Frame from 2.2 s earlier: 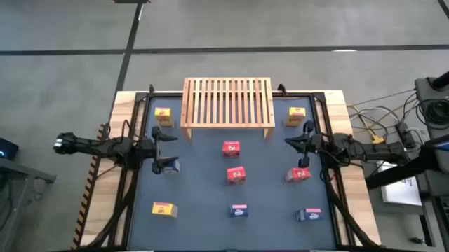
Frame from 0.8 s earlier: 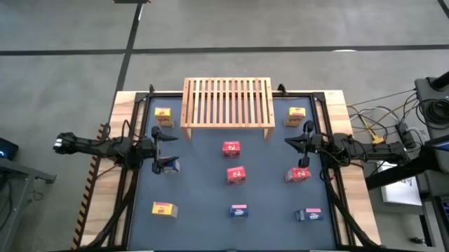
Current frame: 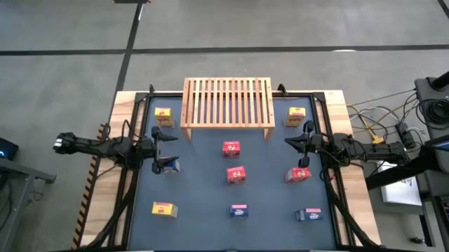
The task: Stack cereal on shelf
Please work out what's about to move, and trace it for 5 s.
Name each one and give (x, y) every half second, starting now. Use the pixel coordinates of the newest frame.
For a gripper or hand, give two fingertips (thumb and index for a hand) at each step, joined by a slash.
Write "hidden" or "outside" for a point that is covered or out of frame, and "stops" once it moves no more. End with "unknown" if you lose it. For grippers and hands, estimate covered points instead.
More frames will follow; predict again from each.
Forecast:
robot's right gripper: (282, 143)/(282, 143) (282, 143)/(282, 143) (282, 143)/(282, 143) (282, 143)/(282, 143) (282, 143)/(282, 143) (282, 143)/(282, 143) (282, 143)/(282, 143) (283, 139)/(283, 139) (288, 131)/(288, 131) (298, 116)/(298, 116) (299, 125)/(299, 124)

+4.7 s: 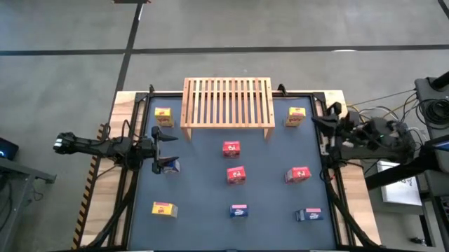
robot's right gripper: (300, 121)/(300, 121) (298, 128)/(298, 126) (313, 129)/(314, 126) (300, 145)/(301, 139) (299, 165)/(299, 158) (296, 165)/(296, 157) (299, 173)/(298, 161) (300, 174)/(299, 162) (301, 168)/(301, 155) (304, 179)/(304, 166) (304, 181)/(303, 167)

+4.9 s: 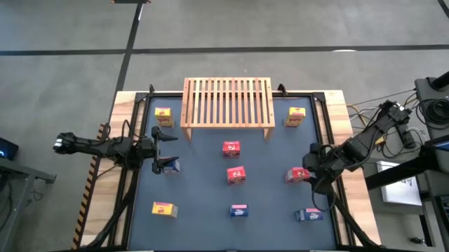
red cereal box: (298, 175) (298, 175) (298, 175) (298, 175) (298, 175) (295, 173) (283, 156) (270, 108) (264, 79) stops
robot's right gripper: (304, 181)/(304, 168) (301, 181)/(301, 167) (299, 180)/(299, 166) (298, 181)/(297, 168) (298, 179)/(298, 169) (297, 177)/(297, 172) (284, 163)/(284, 156) (270, 112)/(273, 104) (266, 78)/(268, 71) (261, 81)/(262, 75) (263, 83)/(263, 78)

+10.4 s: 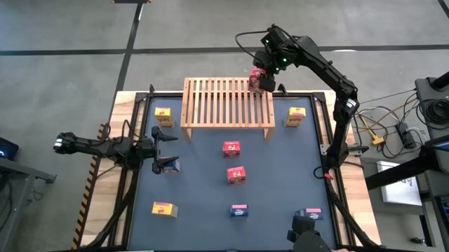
robot's right gripper: (258, 80)/(260, 72) (257, 81)/(259, 71) (259, 81)/(261, 70) (264, 79)/(267, 67) (272, 77)/(275, 66) (274, 83)/(278, 72) (271, 85)/(275, 76) (272, 81)/(276, 71) (272, 79)/(277, 71) (275, 78)/(277, 71) (271, 82)/(272, 75)

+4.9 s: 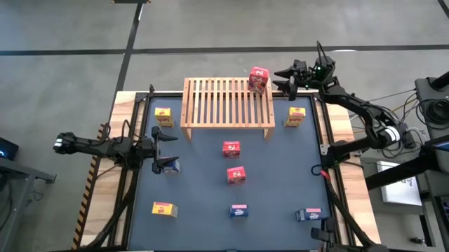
human hand: outside outside outside outside (312, 242)/(324, 239) (308, 243)/(322, 239) (292, 248)/(305, 243) stops
robot's right gripper: (272, 81)/(274, 73) (269, 83)/(270, 75) (269, 84)/(270, 75) (268, 86)/(269, 73) (265, 83)/(269, 70) (264, 82)/(268, 70) (255, 81)/(257, 71) (253, 81)/(255, 71) (254, 81)/(256, 72) stops

